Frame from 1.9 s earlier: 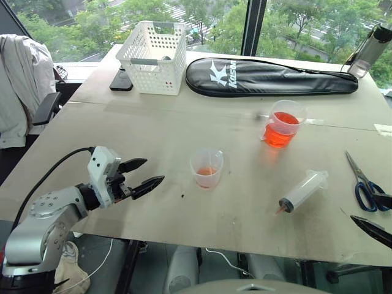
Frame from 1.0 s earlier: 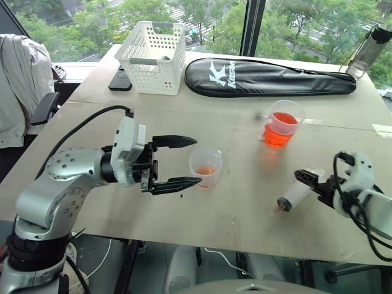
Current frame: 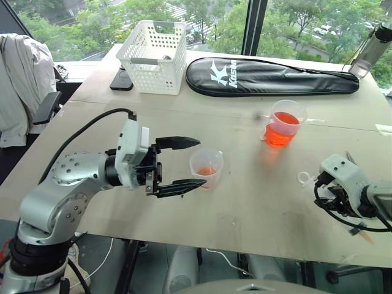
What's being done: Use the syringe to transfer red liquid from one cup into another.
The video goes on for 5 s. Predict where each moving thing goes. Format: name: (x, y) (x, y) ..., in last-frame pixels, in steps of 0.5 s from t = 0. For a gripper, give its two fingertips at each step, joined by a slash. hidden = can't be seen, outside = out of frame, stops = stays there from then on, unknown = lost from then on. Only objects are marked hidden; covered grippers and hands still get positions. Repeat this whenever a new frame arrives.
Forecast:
clear plastic syringe: (331, 205) (327, 212) (324, 121) (308, 76) (298, 82) (296, 89) (291, 92) (291, 91) (292, 90) (291, 90) (292, 86)
left gripper: (200, 142)/(207, 181) (204, 140)/(210, 179) (206, 121)/(217, 156) (198, 67)/(219, 91) (216, 37)/(240, 53) (253, 40)/(274, 57) (274, 43)/(294, 58) (285, 49)/(299, 55) (290, 51)/(300, 55) (289, 50)/(299, 54) (290, 45)/(300, 50)
right gripper: (322, 206)/(334, 197) (316, 218)/(333, 207) (308, 132)/(329, 121) (294, 81)/(314, 75) (286, 82)/(305, 79) (285, 89)/(304, 86) (280, 90)/(299, 88) stops

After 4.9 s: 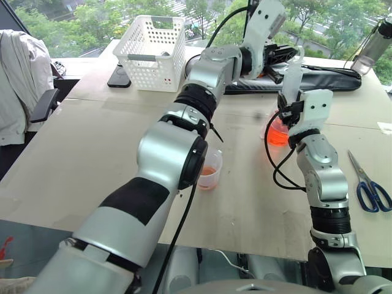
clear plastic syringe: (291, 88) (295, 80) (303, 71) (311, 62) (260, 62) (223, 106) (214, 119) (209, 123) (209, 121) stops
left gripper: (289, 47)/(299, 51) (292, 34)/(305, 45) (251, 49)/(268, 60) (211, 63)/(231, 75) (194, 76)/(213, 88) (190, 73)/(209, 89) (188, 66)/(206, 84) (187, 60)/(204, 79) (188, 67)/(202, 83) (203, 78)/(207, 83) (204, 80)/(208, 84)
right gripper: (279, 92)/(299, 89) (282, 85)/(303, 83) (288, 76)/(310, 74) (295, 66)/(316, 66) (241, 79)/(265, 75) (209, 120)/(230, 110) (201, 131)/(220, 119) (198, 134)/(215, 120) (197, 130)/(214, 117) stops

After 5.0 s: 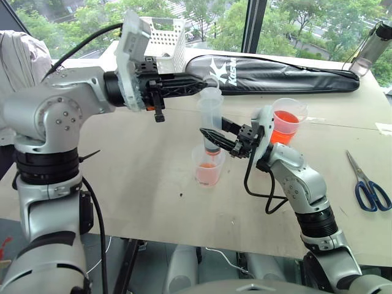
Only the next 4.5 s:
clear plastic syringe: (211, 120) (210, 124) (210, 123) (208, 117) (205, 114) (207, 113) (182, 106) (161, 135) (155, 157) (153, 157)
left gripper: (204, 80)/(208, 84) (203, 87)/(207, 92) (201, 87)/(206, 92) (185, 94)/(192, 102) (198, 98)/(210, 115) (210, 100)/(222, 112) (183, 95)/(194, 102) (165, 121)/(172, 125) (168, 138)/(172, 142) (156, 137)/(170, 146)
right gripper: (200, 129)/(217, 117) (198, 132)/(215, 119) (198, 131)/(215, 118) (196, 126)/(214, 113) (194, 124)/(212, 109) (196, 123)/(214, 108) (217, 135)/(231, 109) (253, 174)/(260, 136) (270, 200)/(276, 160) (291, 205)/(303, 172)

